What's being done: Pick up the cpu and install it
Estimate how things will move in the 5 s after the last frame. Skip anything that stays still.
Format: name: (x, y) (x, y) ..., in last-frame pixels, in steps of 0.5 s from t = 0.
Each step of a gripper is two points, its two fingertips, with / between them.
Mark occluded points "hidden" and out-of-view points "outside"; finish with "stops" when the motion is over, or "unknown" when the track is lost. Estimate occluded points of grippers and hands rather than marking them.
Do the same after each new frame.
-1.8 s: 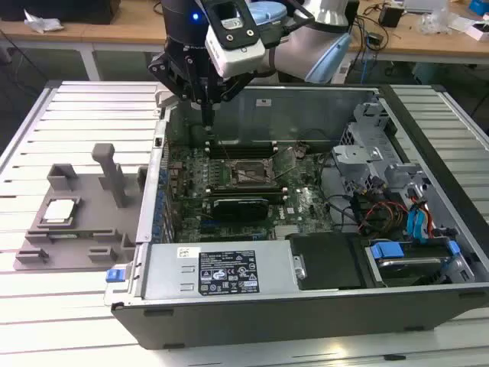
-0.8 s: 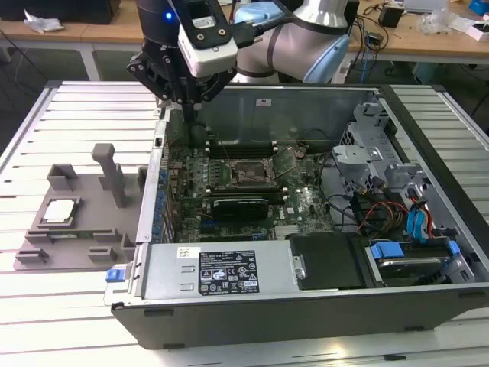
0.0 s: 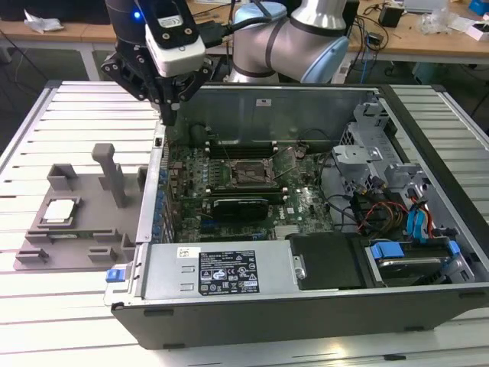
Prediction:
gripper: (174, 127)/(173, 127) (167, 127)/(166, 127) (158, 127)/(158, 127) (151, 128)/(150, 128) (143, 128)/(142, 128) (136, 128)/(135, 128) (130, 128)/(129, 128) (122, 128)/(122, 128) (113, 128)/(112, 128) (104, 128)/(104, 128) (96, 128)/(96, 128)

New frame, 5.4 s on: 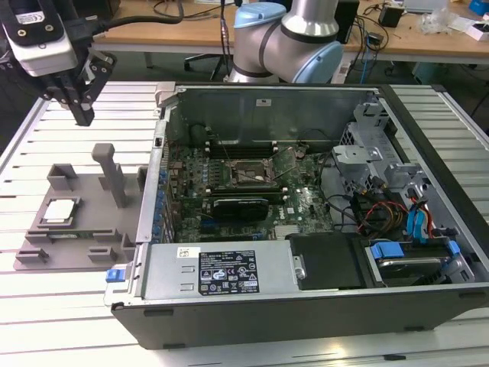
gripper: (92, 128)/(91, 128) (86, 128)/(85, 128) (80, 128)/(80, 128) (72, 128)/(72, 128) (63, 128)/(63, 128) (56, 128)/(56, 128) (50, 128)/(50, 128) (44, 128)/(43, 128) (37, 128)/(37, 128) (31, 128)/(30, 128) (24, 128)/(24, 128)

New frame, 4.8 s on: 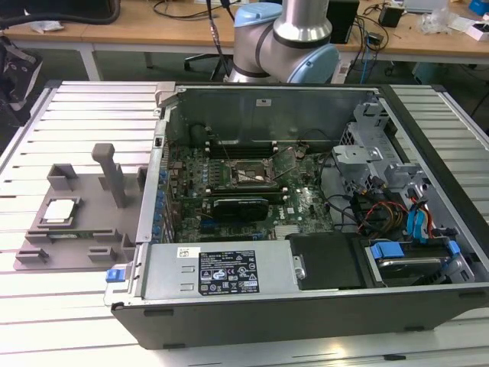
gripper: (27, 128)/(26, 128) (20, 128)/(20, 128) (14, 128)/(13, 128) (8, 128)/(8, 128) (3, 128)/(2, 128) outside outside outside stops

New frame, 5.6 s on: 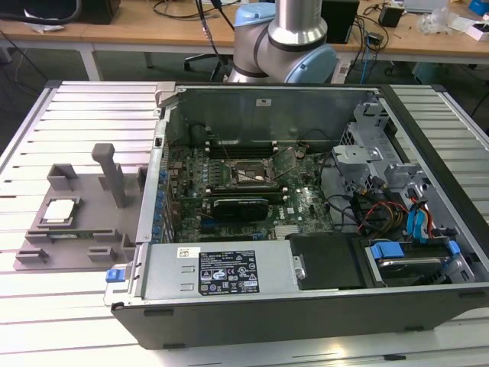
gripper: outside outside (2, 128)/outside (3, 130)/outside (12, 132)/outside (14, 134)/outside (16, 137)/outside (17, 139)/outside (18, 140)/outside stops

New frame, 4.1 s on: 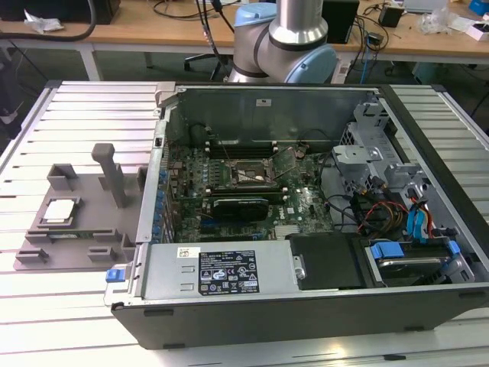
gripper: (18, 141)/outside (19, 142)/outside (20, 143)/outside (21, 145)/outside (22, 147)/outside (23, 148)/outside (24, 149)/outside (24, 150)/outside (25, 152)/outside stops

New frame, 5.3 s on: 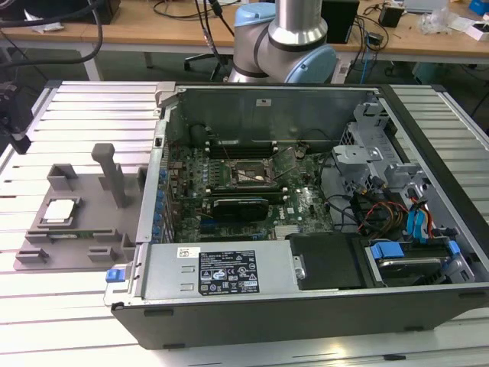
gripper: (27, 155)/outside (28, 156)/outside (29, 157)/outside (30, 159)/outside (31, 160)/outside (31, 161)/outside (32, 162)/outside (33, 163)/outside (34, 165)/outside stops

